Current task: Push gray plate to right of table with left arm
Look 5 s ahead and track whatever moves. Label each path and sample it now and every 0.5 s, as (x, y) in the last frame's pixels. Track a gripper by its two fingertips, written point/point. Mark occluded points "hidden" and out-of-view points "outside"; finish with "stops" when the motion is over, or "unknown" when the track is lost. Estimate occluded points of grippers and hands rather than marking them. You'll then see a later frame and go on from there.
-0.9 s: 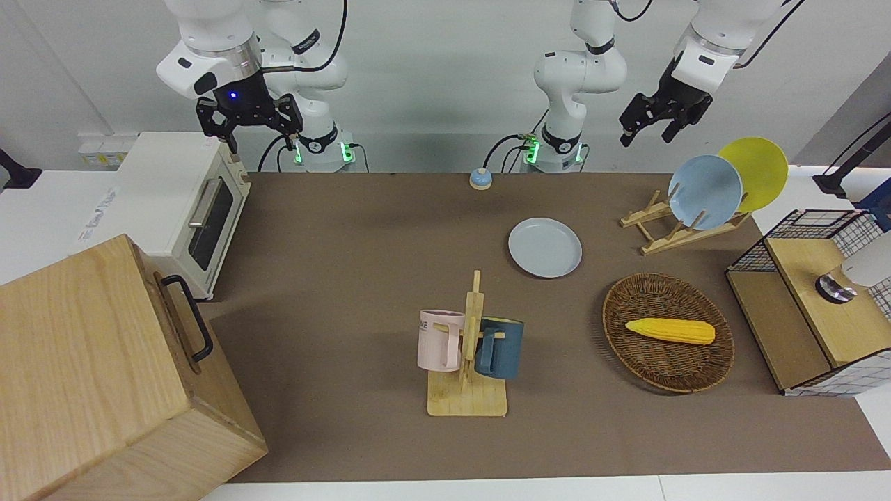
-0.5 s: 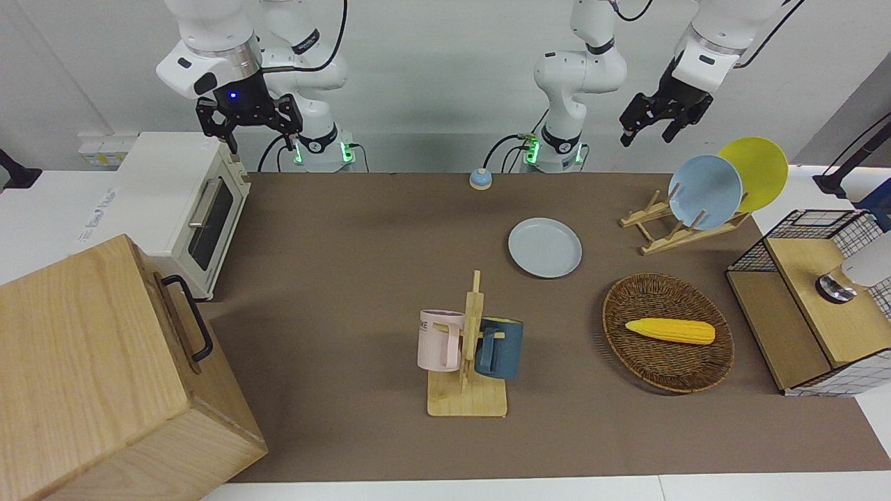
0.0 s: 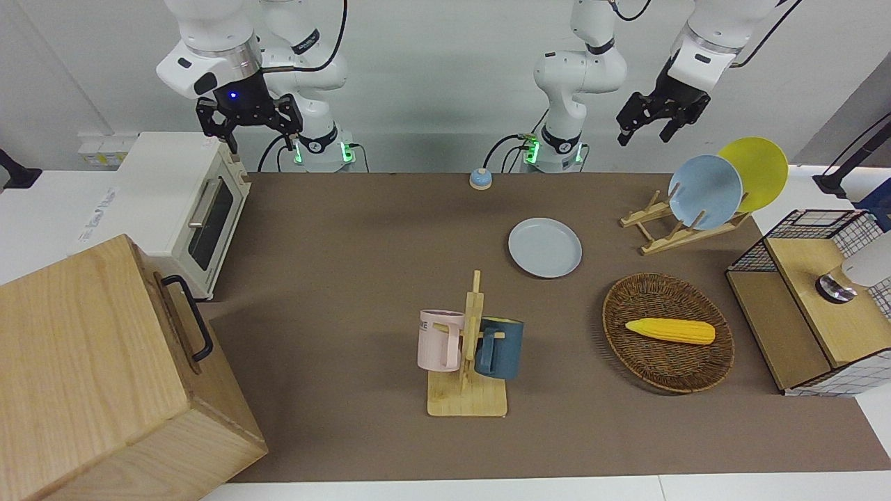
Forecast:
right gripper: (621, 145)/(664, 141) (625, 145)/(668, 141) (630, 147)/(674, 143) (631, 155)/(676, 151) (625, 172)/(668, 168) (611, 200)/(651, 196) (598, 218)/(634, 213) (585, 230)/(619, 225) (575, 238)/(604, 234) (572, 239)/(599, 235) (570, 241)/(583, 239)

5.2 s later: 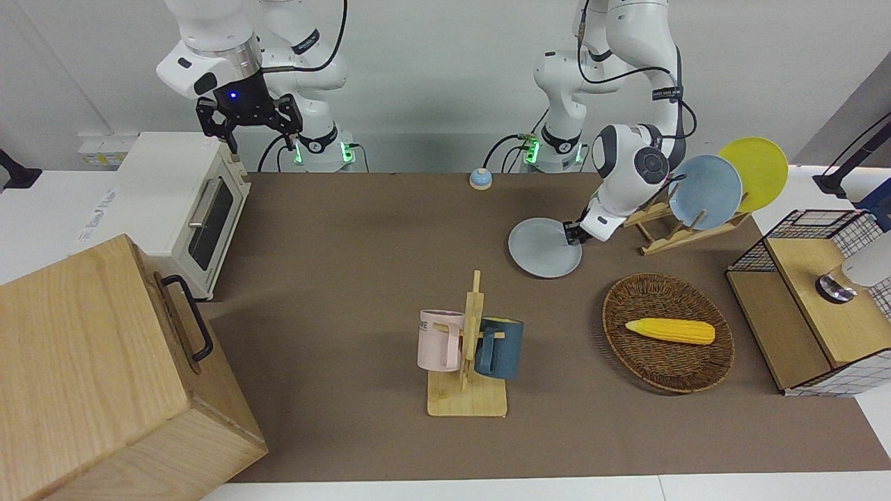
gray plate: (544, 246) (542, 246) (522, 248) (475, 243) (432, 239) (421, 241) (410, 242) (400, 244) stops
right gripper: (569, 242)/(576, 241) (571, 243)/(575, 242) (551, 244)/(555, 242) (504, 237)/(508, 236) (461, 232)/(465, 231) (449, 234)/(461, 232) (437, 235)/(457, 233) (429, 237)/(457, 234) (497, 230)/(535, 226) (569, 206)/(611, 202) (602, 174)/(647, 170)

